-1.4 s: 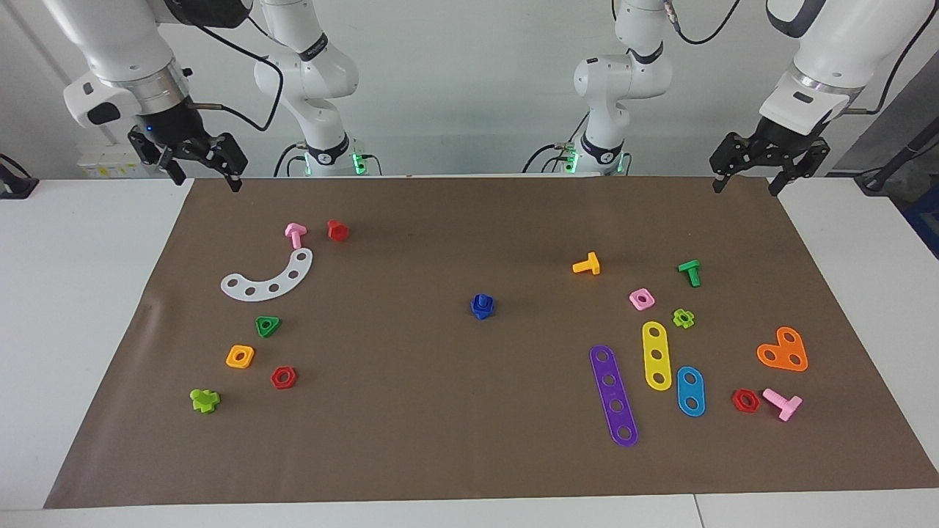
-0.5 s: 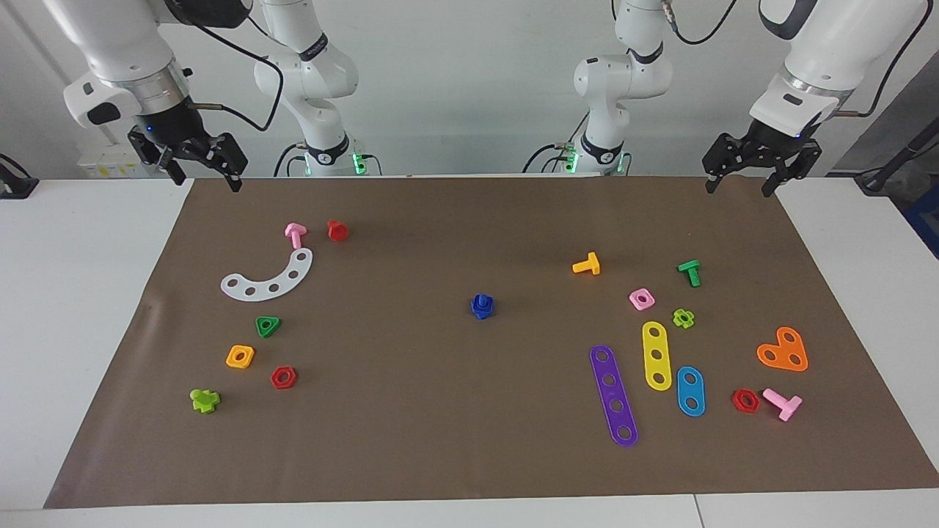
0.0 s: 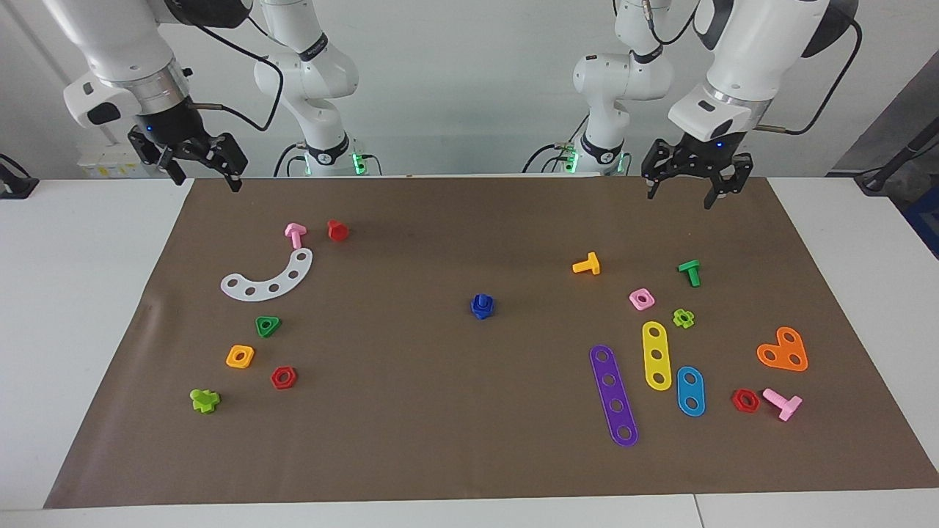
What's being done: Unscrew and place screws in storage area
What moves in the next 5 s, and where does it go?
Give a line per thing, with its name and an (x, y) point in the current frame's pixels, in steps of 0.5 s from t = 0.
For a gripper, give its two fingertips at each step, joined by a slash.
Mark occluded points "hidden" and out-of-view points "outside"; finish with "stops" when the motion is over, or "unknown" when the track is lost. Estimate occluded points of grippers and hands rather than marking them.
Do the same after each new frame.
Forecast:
robot's left gripper: (653, 195)/(705, 204) (573, 214)/(620, 229) (509, 249)/(552, 262) (483, 272)/(524, 284) (465, 289)/(504, 300) (464, 297)/(497, 305) (465, 298)/(498, 306) (468, 300)/(498, 307) (473, 303)/(494, 308) (474, 301)/(493, 306) (475, 293)/(495, 298)

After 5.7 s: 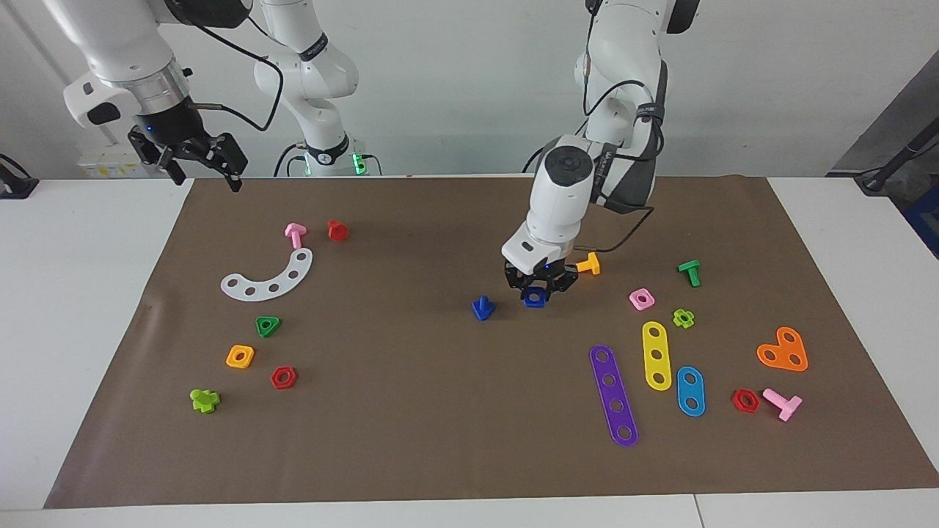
blue square nut: (536, 298) (584, 313) (605, 316) stops
robot's left gripper: (521, 295)/(542, 297) (579, 316)/(599, 316) (596, 316)/(616, 316) (595, 312)/(633, 311) (639, 287)/(681, 286) (702, 242)/(749, 244) (731, 199)/(784, 201) (733, 182)/(787, 184) stops
robot's right gripper: (182, 181)/(235, 187) (185, 185)/(238, 190) (286, 230)/(338, 233) (414, 291)/(460, 293) (463, 301)/(505, 299) (461, 312)/(495, 310) (469, 312)/(490, 311) (469, 311)/(490, 310) (473, 308)/(493, 307) stops

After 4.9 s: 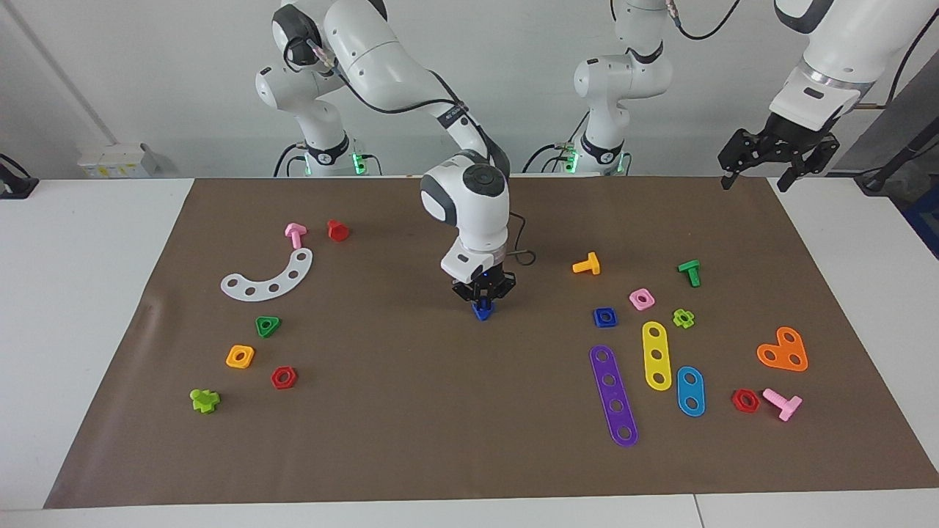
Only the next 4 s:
blue triangle-head screw: (483, 308) (407, 303) (333, 318) (309, 330) stops
robot's right gripper: (479, 308)/(487, 308) (421, 298)/(430, 299) (304, 321)/(314, 322) (302, 327)/(310, 328) (300, 323)/(308, 323) (291, 322)/(303, 322) (261, 313)/(304, 315) (214, 254)/(262, 262) (171, 164)/(223, 174)

